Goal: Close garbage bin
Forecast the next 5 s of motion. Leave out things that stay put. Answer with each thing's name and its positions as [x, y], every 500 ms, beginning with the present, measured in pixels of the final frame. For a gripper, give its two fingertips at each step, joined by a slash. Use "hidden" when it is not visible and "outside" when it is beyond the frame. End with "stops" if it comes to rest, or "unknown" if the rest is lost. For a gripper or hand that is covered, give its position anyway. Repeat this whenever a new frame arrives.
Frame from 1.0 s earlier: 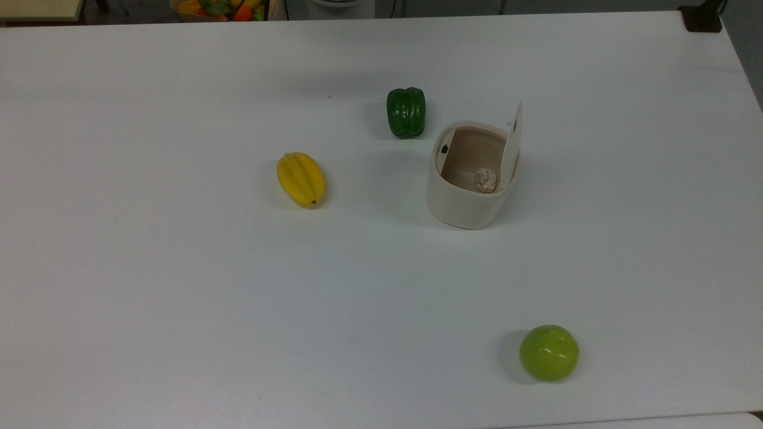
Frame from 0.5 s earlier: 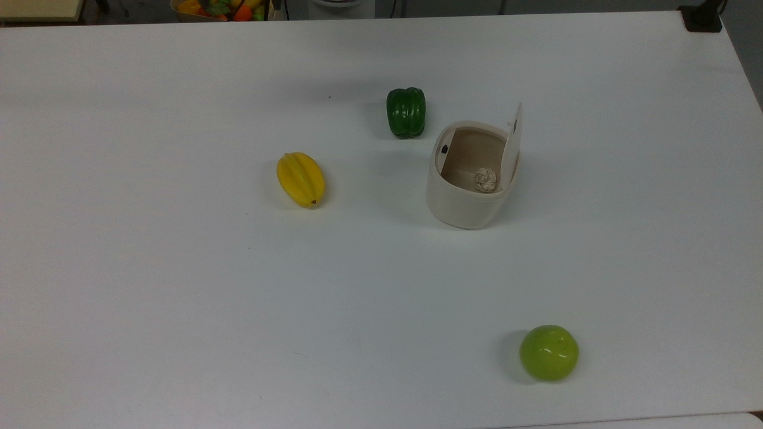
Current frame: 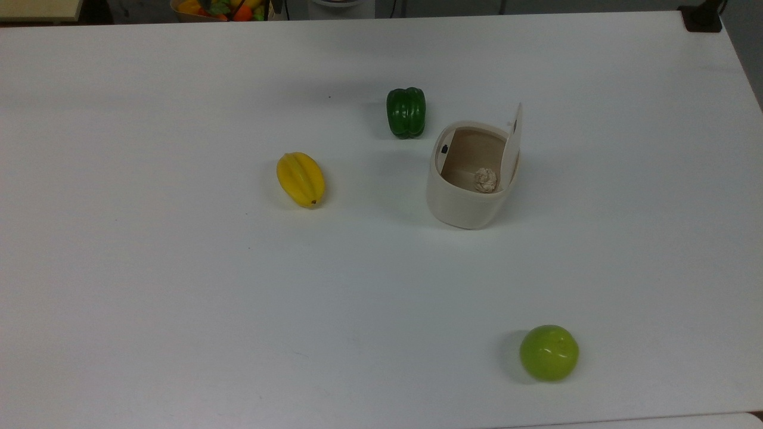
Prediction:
gripper: [212, 6]/[276, 10] [203, 1]/[268, 6] outside/[261, 1] outside outside/[247, 2] [243, 13]/[243, 13] [280, 56]/[281, 56] [366, 80]/[367, 80] [467, 80]/[468, 80] [519, 95]/[520, 94] [534, 114]/[534, 113]

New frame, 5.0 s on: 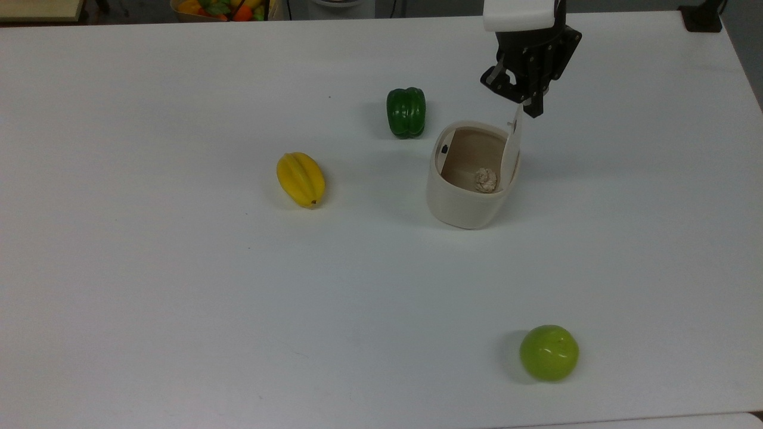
white garbage bin lid: [510, 148] [510, 148] [505, 148] [488, 150] [479, 155] stops
gripper: [534, 114]/[534, 114] [530, 130]/[530, 130] [516, 138]/[516, 137] [484, 139]/[485, 139] [457, 146]/[458, 146] [450, 148]/[450, 147] [448, 150]/[448, 149] [448, 150]/[449, 150] [439, 138]/[439, 138] [359, 78]/[360, 77] [275, 48]/[295, 51]

